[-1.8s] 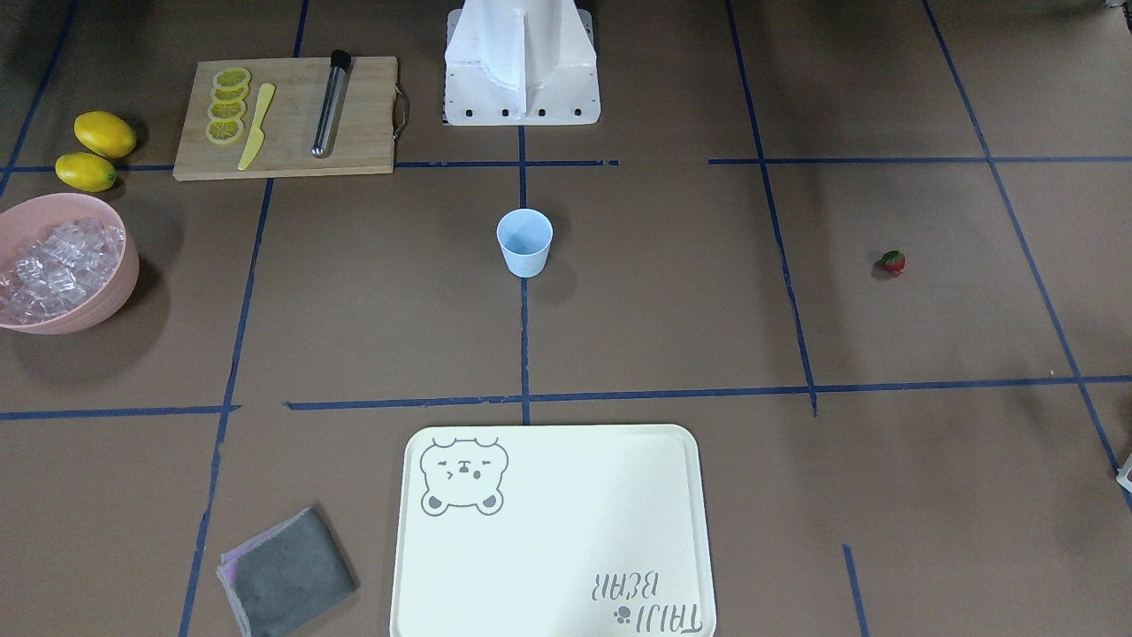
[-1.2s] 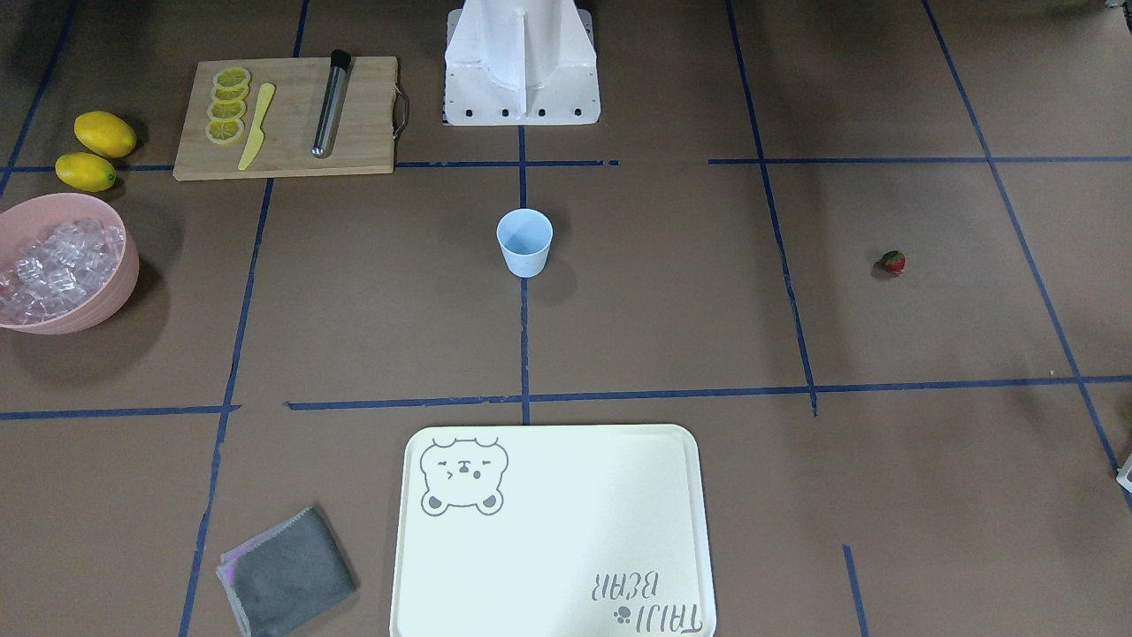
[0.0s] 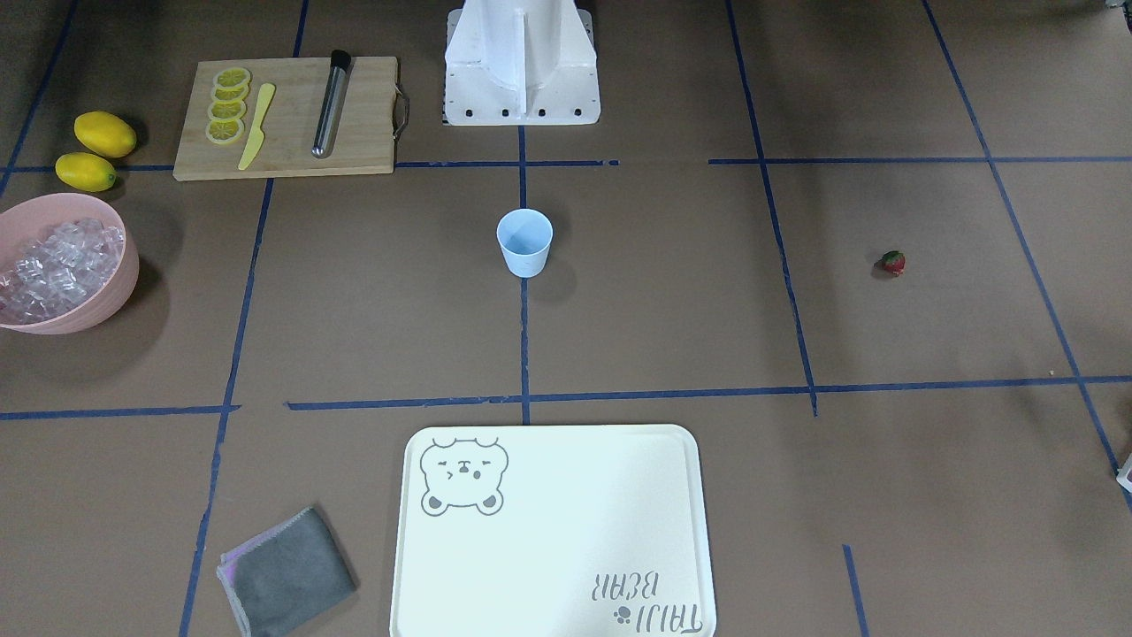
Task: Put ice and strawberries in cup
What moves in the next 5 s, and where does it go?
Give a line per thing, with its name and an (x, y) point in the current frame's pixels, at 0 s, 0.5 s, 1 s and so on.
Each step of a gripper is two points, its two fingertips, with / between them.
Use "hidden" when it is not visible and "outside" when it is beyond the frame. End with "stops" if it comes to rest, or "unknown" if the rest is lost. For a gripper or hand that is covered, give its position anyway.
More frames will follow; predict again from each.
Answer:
clear ice cube: (64, 287) (64, 287) (64, 287) (64, 287) (64, 287) (64, 287) (64, 287) (63, 287) (55, 291) (66, 293) (219, 268)
robot's right gripper: outside outside (44, 242)/outside (64, 254)/outside (89, 260)/(18, 292) (94, 267)/(26, 297) (91, 275)/(45, 296) (80, 283)/(60, 292) (42, 283)/(20, 291) (79, 298)/(58, 302) (219, 299)/(199, 305)

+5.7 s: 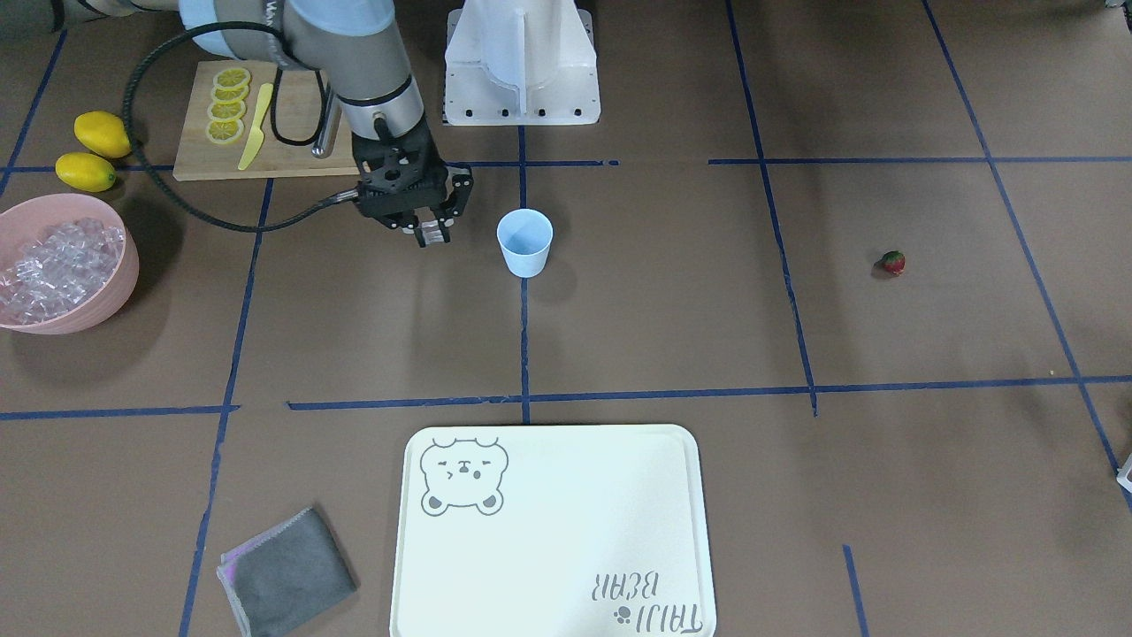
clear ice cube: (432, 234) (481, 230) (527, 227) hidden hidden hidden hidden hidden hidden hidden hidden
robot's right gripper: (442, 239)/(423, 243) (531, 226)/(513, 229) (539, 233)/(520, 236) (554, 223)/(500, 231) (521, 215)/(456, 228) (387, 229)/(316, 251) (193, 236)/(113, 266) (78, 223)/outside (56, 217)/outside (53, 220)/outside (71, 243)/(11, 290)

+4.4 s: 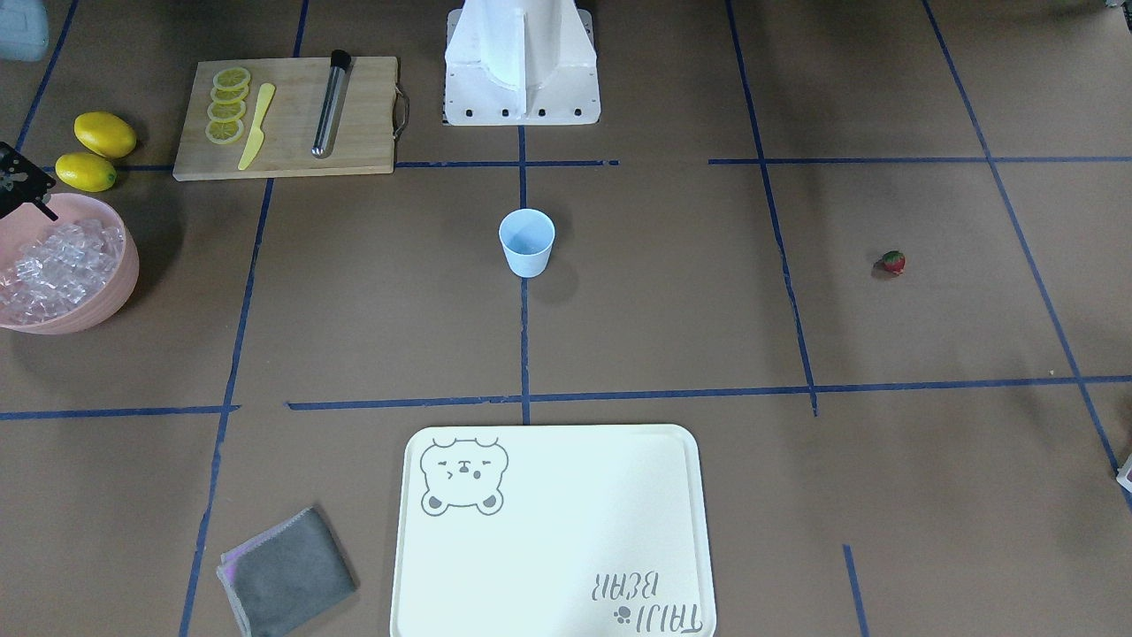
clear ice cube: (74, 257) (74, 257) (74, 257) (74, 257) (74, 257) (74, 257) (74, 257) (63, 257) (74, 256) (166, 254) (257, 251)
robot's right gripper: (52, 219)/outside (68, 242)/(7, 289) (92, 240)/(37, 283) (102, 237)/(53, 277) (97, 236)/(54, 272) (95, 239)/(59, 269) (87, 249)/(72, 262) (82, 249)/(67, 261) (74, 256)/(55, 265) (133, 265)/(113, 270) (277, 252)/(258, 256)

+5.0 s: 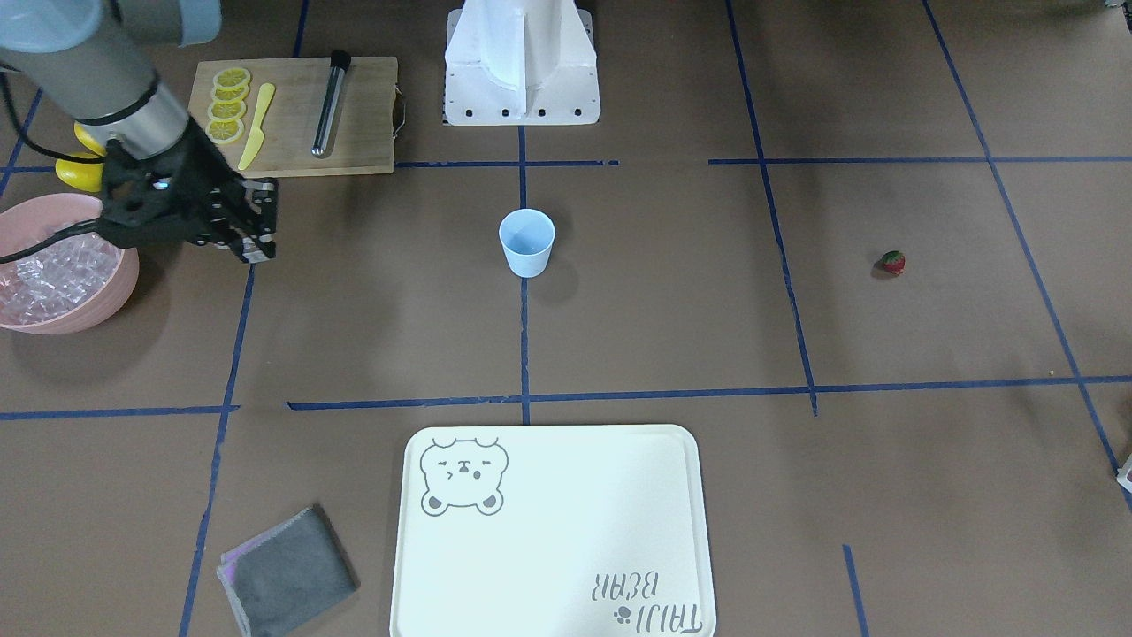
clear ice cube: (257, 251) (416, 211) (493, 213) (526, 228) (525, 242) hidden hidden hidden hidden hidden hidden
robot's right gripper: (276, 253)/(256, 256) (435, 212)/(417, 214) (528, 212)/(510, 213) (537, 222)/(520, 223) (551, 217)/(502, 219) (529, 213)/(463, 221) (399, 222)/(328, 243) (228, 243)/(153, 274) (89, 232)/(13, 267) (56, 246)/outside (41, 257)/outside

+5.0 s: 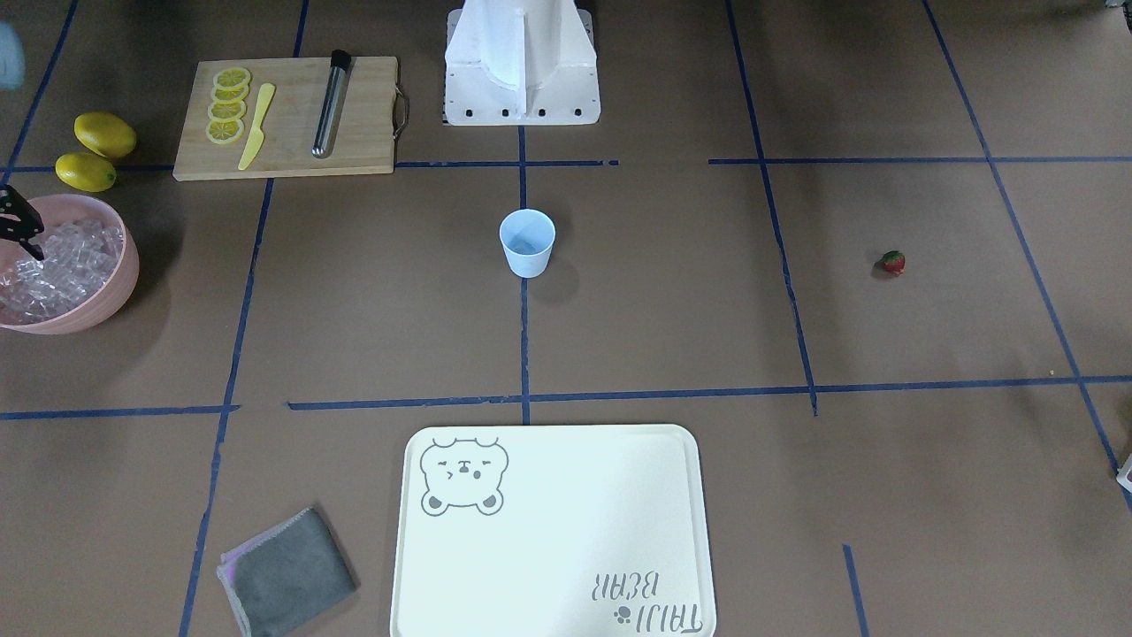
clear ice cube: (30, 269) (30, 269) (30, 269) (30, 269) (31, 267) (54, 266) (94, 267) (160, 258) (279, 229) (388, 207) (475, 199)
robot's right gripper: (41, 257)/outside (50, 259)/outside (59, 258)/(0, 280) (50, 262)/(16, 275) (44, 263)/(25, 270) (52, 257)/(32, 262) (94, 274)/(74, 277) (187, 254)/(167, 258) (299, 225)/(279, 231) (403, 200)/(385, 205) (494, 191)/(476, 194)

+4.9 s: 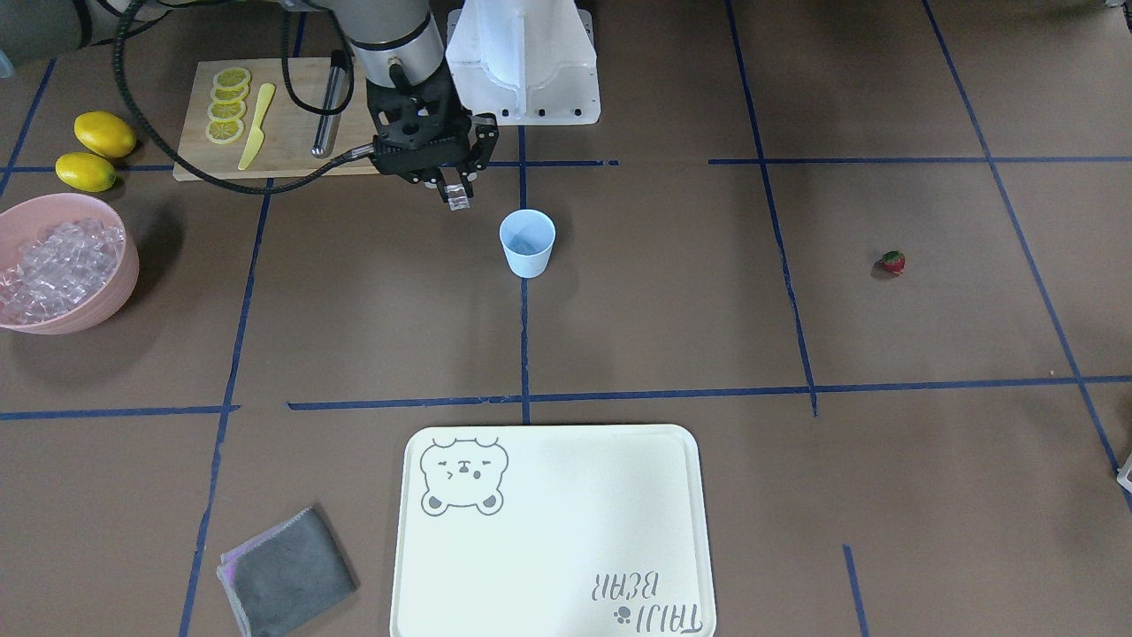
clear ice cube: (456, 196) (522, 204) (529, 210) (523, 230) (522, 241) stops
robot's right gripper: (470, 192)/(452, 196) (536, 199)/(518, 202) (537, 207)/(521, 209) (538, 207)/(520, 209) (559, 198)/(499, 207) (513, 229)/(443, 242) (346, 289)/(265, 314) (66, 314)/outside outside outside outside

